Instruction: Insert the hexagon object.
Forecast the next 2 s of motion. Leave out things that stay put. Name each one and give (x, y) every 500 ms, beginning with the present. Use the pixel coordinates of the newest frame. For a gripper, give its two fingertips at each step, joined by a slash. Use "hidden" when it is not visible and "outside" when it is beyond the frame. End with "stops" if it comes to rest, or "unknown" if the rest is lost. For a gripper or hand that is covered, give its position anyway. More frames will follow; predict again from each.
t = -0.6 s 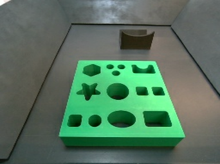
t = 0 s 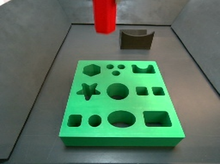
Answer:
red hexagonal peg: (104, 12) (96, 33) (88, 48) (85, 53) (85, 53)
robot gripper: (93, 1)/(117, 4) (84, 27)/(107, 31) (76, 45)/(98, 50) (72, 49)/(94, 54) (72, 50)/(93, 55)

